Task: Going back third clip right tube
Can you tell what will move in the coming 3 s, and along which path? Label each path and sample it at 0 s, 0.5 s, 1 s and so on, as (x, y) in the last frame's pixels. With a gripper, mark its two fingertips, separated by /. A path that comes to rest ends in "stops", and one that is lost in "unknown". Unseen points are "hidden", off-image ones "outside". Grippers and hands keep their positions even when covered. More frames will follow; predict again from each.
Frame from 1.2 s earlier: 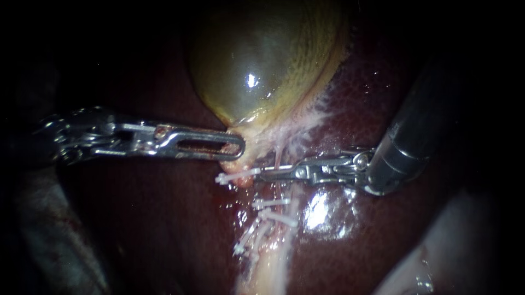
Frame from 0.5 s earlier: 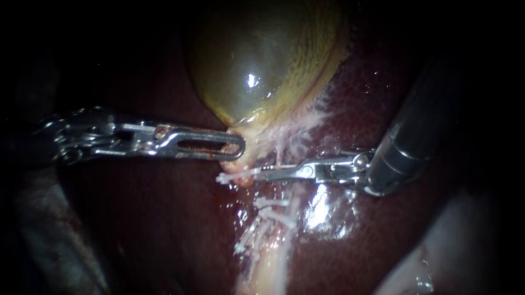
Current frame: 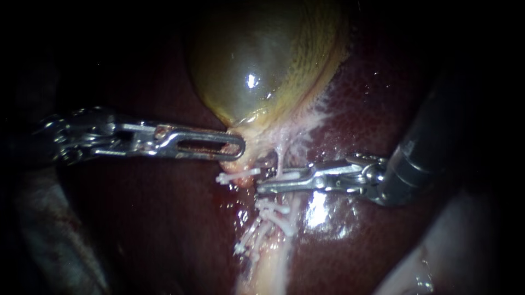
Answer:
white surgical clip: (279, 179) (277, 172) (276, 172) (276, 171) (287, 172) (293, 172) (297, 173)
left gripper: (244, 145)/(242, 151) (244, 145)/(242, 151) (244, 146)/(242, 151) (244, 146)/(242, 152) (260, 149)/(258, 155) (268, 147)/(265, 153) (272, 145)/(269, 151)
right gripper: (258, 184)/(258, 191) (268, 173)/(263, 196) (291, 166)/(283, 191) (320, 148)/(314, 178) (355, 147)/(352, 183) (358, 149)/(354, 186) (353, 150)/(348, 188)

